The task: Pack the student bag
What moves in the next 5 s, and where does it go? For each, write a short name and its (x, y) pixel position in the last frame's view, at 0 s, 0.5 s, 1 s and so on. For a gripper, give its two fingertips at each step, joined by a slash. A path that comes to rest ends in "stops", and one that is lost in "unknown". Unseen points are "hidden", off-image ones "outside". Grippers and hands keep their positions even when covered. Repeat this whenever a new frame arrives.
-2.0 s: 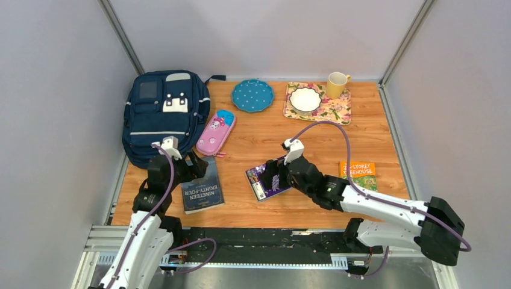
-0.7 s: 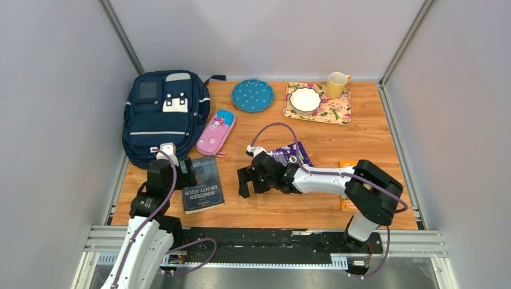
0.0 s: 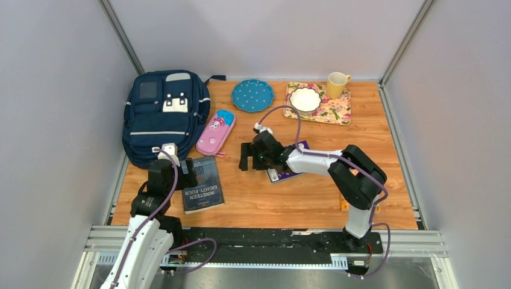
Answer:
purple book: (288, 162) (318, 156) (324, 155) (327, 152) (330, 147) stops
robot's left gripper: (173, 176)/(195, 174) (175, 176)/(197, 174) (176, 176)/(198, 174) (177, 176)/(198, 174) (177, 176)/(199, 174) (175, 176)/(197, 173) (166, 179)/(187, 171) (164, 181)/(184, 170) (155, 182)/(171, 166) (161, 177)/(169, 159) (163, 170)/(165, 152)
robot's right gripper: (241, 166)/(261, 164) (271, 145)/(290, 149) (271, 173)/(290, 174) (289, 153)/(308, 160) (302, 157)/(322, 167) (299, 150)/(319, 159) (240, 119)/(259, 122) (207, 104)/(222, 107) (202, 115)/(217, 115) (202, 112)/(217, 110) (214, 122)/(228, 119)

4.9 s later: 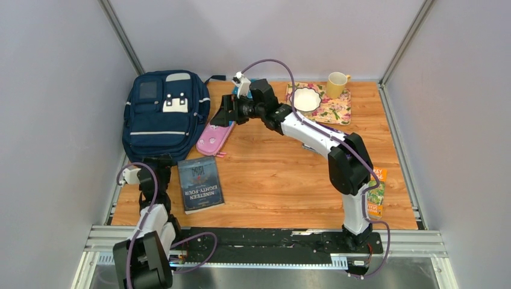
navy blue backpack: (166, 117) (166, 117) (166, 117) (166, 111) (167, 108) (172, 106) (174, 104) (182, 85) (225, 59) (330, 91) (306, 137)
robot's left gripper: (163, 172)/(166, 154) (167, 167)/(168, 150) (170, 163)/(170, 160) (167, 150)/(167, 150) (168, 139)/(168, 139) (176, 137)/(176, 137) (179, 140)/(179, 140) (173, 110)/(173, 110) (218, 100)/(218, 100) (300, 125)/(300, 125) (270, 177)/(270, 177)
robot's right gripper: (213, 121)/(227, 117) (223, 130)/(237, 127) (224, 128)/(238, 124) (222, 124)/(236, 124) (205, 107)/(218, 114) (203, 103)/(215, 113) (205, 103)/(206, 104) (205, 77)/(206, 78) (254, 63)/(256, 63) (349, 99)/(352, 99) (318, 151)/(321, 152)

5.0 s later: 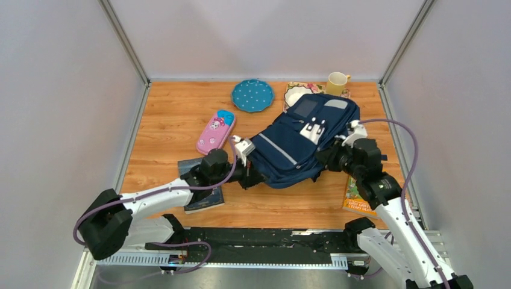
navy blue backpack: (303, 141) (287, 153) (284, 157) (271, 159) (261, 162) stops
dark Nineteen Eighty-Four book: (201, 184) (201, 184) (200, 183) (193, 182) (187, 182) stops
robot's left gripper: (267, 179)/(267, 179) (243, 194)/(243, 194) (235, 196)/(235, 196) (217, 191)/(217, 191) (208, 188)/(208, 188) (209, 189)/(214, 189) (194, 172)/(205, 170) (196, 173)/(211, 170) (197, 173)/(212, 170) (198, 175)/(213, 172) (205, 175)/(220, 173)
robot's right gripper: (316, 154)/(318, 154) (295, 182)/(298, 182) (288, 191)/(291, 191) (269, 194)/(272, 193) (284, 182)/(306, 177) (325, 136)/(346, 146) (300, 109)/(317, 117) (290, 83)/(307, 90) (297, 92)/(314, 98) (304, 90)/(322, 95) (310, 83)/(330, 88)

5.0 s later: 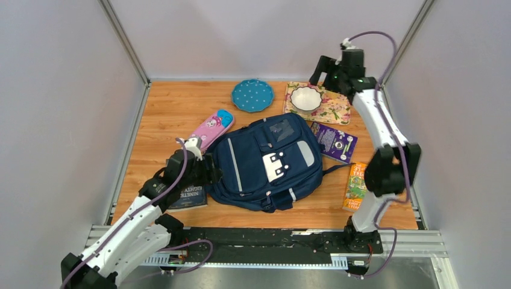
navy blue backpack: (261, 162) (261, 162) (261, 162) (260, 160) (259, 156) (258, 147) stops
robot's left gripper: (207, 174)/(223, 173) (229, 175)/(245, 176) (232, 200)/(247, 205) (231, 208)/(247, 211) (228, 192)/(246, 195) (245, 189)/(261, 197) (250, 182)/(267, 190) (253, 176)/(253, 176) (247, 177)/(255, 180) (252, 175)/(255, 176) (246, 181)/(246, 181)
robot's right gripper: (312, 80)/(332, 87) (307, 149)/(325, 160) (296, 194)/(313, 205) (283, 190)/(295, 198) (285, 184)/(285, 184) (278, 167)/(278, 167) (274, 165)/(274, 165) (274, 166)/(274, 166) (275, 165)/(275, 165) (275, 164)/(275, 164) (283, 162)/(283, 162)

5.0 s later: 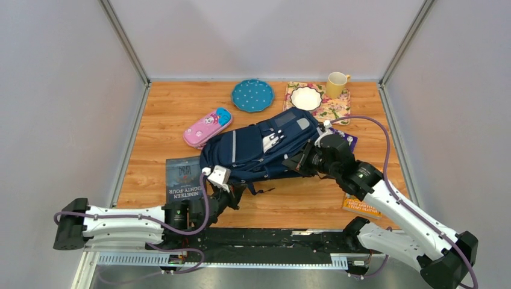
navy blue backpack: (259, 147) (254, 161) (244, 160) (246, 160) (249, 161) (249, 161) (244, 158) (248, 162) (252, 164) (253, 161) (254, 158)
dark Nineteen Eighty-Four book: (186, 184) (181, 184) (169, 188) stops
robot's left gripper: (245, 182)/(245, 182) (253, 217)/(253, 217) (262, 211)/(262, 211) (264, 207)/(264, 207) (270, 209)/(270, 209) (261, 205)/(261, 205) (249, 213)/(249, 213) (267, 213)/(267, 213) (275, 209)/(275, 209) (275, 208)/(275, 208) (247, 209)/(247, 209)
robot's right gripper: (284, 162)/(284, 162) (288, 179)/(288, 179) (282, 162)/(295, 164) (282, 184)/(297, 191) (268, 183)/(280, 191) (277, 177)/(279, 178) (275, 174)/(277, 174) (285, 170)/(302, 174) (278, 182)/(289, 191) (283, 185)/(283, 185) (293, 168)/(293, 168)

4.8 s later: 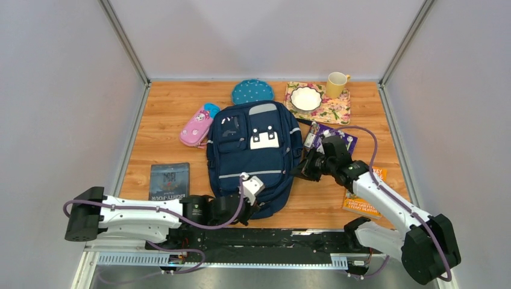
robot's left gripper: (259, 207)/(259, 207) (246, 207)/(246, 207) (266, 205)/(266, 205) (267, 207)/(267, 207) (264, 210)/(264, 210) (255, 208)/(255, 208) (220, 196)/(220, 196) (212, 187)/(212, 187) (195, 172)/(213, 174) (170, 165)/(190, 164) (141, 189)/(154, 175)
robot's right gripper: (291, 172)/(291, 172) (290, 167)/(301, 174) (285, 194)/(295, 204) (282, 192)/(286, 198) (283, 188)/(289, 197) (288, 194)/(288, 194) (289, 193)/(289, 193) (286, 194)/(286, 194) (288, 171)/(301, 178) (254, 180)/(270, 181) (218, 183)/(234, 181)

